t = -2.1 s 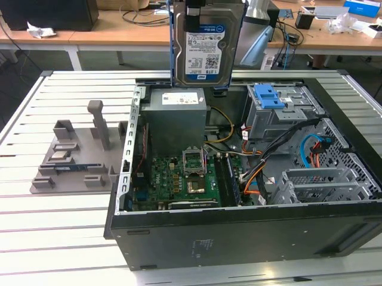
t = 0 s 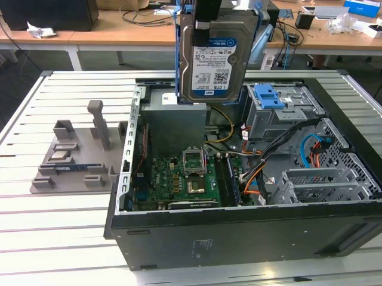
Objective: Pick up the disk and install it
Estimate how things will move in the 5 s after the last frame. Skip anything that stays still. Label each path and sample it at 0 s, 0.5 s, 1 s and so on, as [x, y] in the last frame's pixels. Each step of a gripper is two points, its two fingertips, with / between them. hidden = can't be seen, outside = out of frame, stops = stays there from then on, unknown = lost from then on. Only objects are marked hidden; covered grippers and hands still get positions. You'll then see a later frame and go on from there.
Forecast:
hard disk in blue caddy: [215, 58] [218, 63] [222, 70] [226, 78] [229, 85] [231, 89] [233, 93] [238, 98] [245, 102] [261, 105] [277, 107]
black robot gripper: [201, 45]/[200, 38] [203, 52]/[202, 44] [206, 60]/[205, 52] [208, 68]/[207, 59] [211, 75]/[209, 66] [213, 79]/[212, 70] [215, 85]/[213, 75] [220, 90]/[218, 80] [228, 95]/[225, 84] [245, 96]/[242, 86] [264, 99]/[260, 89]

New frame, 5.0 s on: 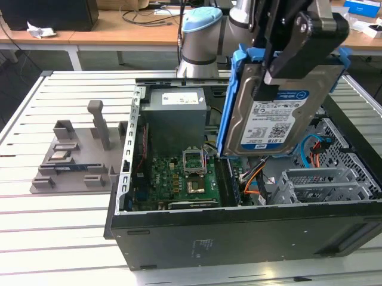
hard disk in blue caddy: [277, 107] [289, 108] [310, 110] [325, 111] [338, 112] [353, 113] [366, 115] [377, 119] [380, 122] [376, 124] [367, 128]
black robot gripper: [264, 99]/[260, 89] [277, 102]/[272, 91] [301, 104]/[295, 93] [318, 105]/[312, 94] [333, 107]/[326, 96] [350, 108]/[342, 97] [360, 109]/[352, 98] outside outside outside [370, 126]/[362, 115]

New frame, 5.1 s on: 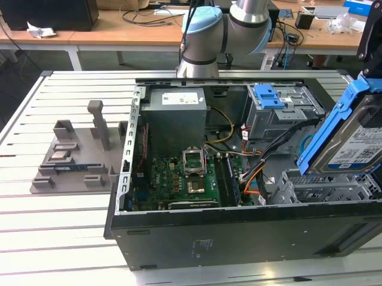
hard disk in blue caddy: [365, 129] [365, 129] [364, 129] [363, 130] [362, 132] [358, 134] [353, 136] [351, 138] [349, 141] [345, 145] [342, 148]
black robot gripper: [370, 126]/[362, 115] [370, 126]/[362, 115] [370, 127]/[361, 116] [368, 129]/[360, 117] [367, 130]/[359, 119] [362, 132]/[354, 121] [356, 134]/[348, 123] [355, 136]/[347, 125] [352, 139]/[344, 128] [348, 143]/[341, 132] [345, 146]/[338, 135]

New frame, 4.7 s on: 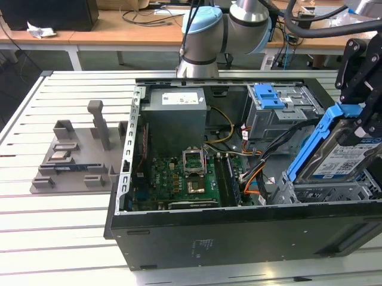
hard disk in blue caddy: [343, 147] [342, 149] [340, 150] [339, 152] [337, 154] [336, 156] [335, 157] [334, 159] [329, 164] [324, 172] [318, 180]
black robot gripper: [346, 145]/[339, 134] [345, 147]/[338, 136] [343, 149]/[336, 138] [342, 151]/[335, 140] [340, 153]/[334, 142] [339, 154]/[332, 143] [338, 156]/[331, 145] [336, 158]/[329, 147] [335, 160]/[327, 149] [334, 161]/[324, 149] [334, 163]/[321, 150]

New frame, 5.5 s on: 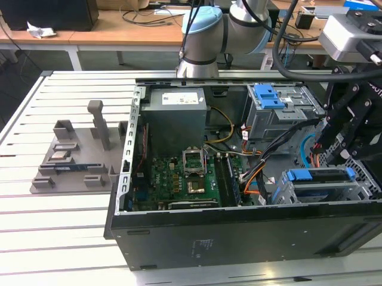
black robot gripper: [333, 164]/[318, 150] [329, 158]/[323, 152] [327, 156]/[325, 153] [326, 155]/[325, 153] [332, 154]/[330, 152] [337, 153]/[335, 150] [342, 151]/[339, 149] [343, 151]/[340, 149] [343, 151]/[340, 149] [343, 152]/[340, 148] [345, 153]/[338, 144]

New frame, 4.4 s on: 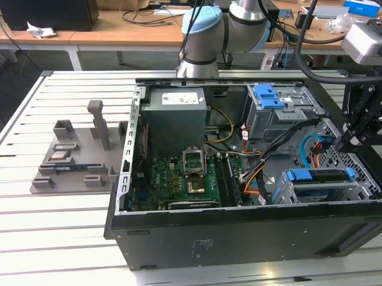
black robot gripper: [343, 151]/[340, 149] [344, 153]/[339, 145] [346, 154]/[337, 140] [342, 148]/[334, 134] [338, 142]/[330, 129] [334, 141]/[326, 127] [334, 143]/[325, 130] [333, 145]/[324, 133] [332, 145]/[325, 135] [331, 144]/[326, 138] [332, 147]/[328, 142]

